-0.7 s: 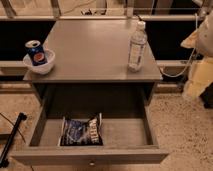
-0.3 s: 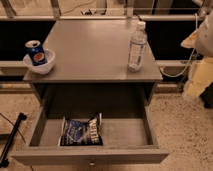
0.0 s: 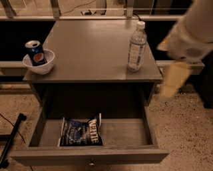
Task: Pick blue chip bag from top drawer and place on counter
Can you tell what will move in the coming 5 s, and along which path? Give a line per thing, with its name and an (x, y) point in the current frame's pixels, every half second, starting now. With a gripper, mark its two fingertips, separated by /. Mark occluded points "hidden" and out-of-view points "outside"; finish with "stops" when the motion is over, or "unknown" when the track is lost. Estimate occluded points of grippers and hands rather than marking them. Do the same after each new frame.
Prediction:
robot gripper: (164, 99)/(158, 48) (122, 102)/(119, 55) (106, 110)/(103, 67) (103, 122)/(100, 81) (100, 133)/(96, 96) (90, 134)/(86, 111) (82, 134)/(80, 124) (83, 141)/(80, 122) (84, 144)/(80, 123) (84, 143)/(80, 126) (82, 134)/(81, 129)

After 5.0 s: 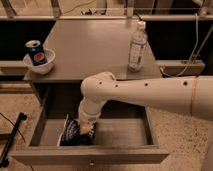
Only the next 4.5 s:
blue chip bag: (78, 132) (78, 122) (79, 109) (79, 96) (79, 81) (78, 65) (80, 58) (80, 63) (81, 65) (81, 65)
robot gripper: (82, 134)/(81, 129) (83, 123)/(81, 118) (83, 110)/(82, 105) (84, 96)/(83, 91) (84, 81)/(82, 75) (83, 65)/(81, 58) (83, 58)/(82, 52) (86, 67)/(79, 47) (90, 67)/(79, 35) (95, 60)/(83, 17)

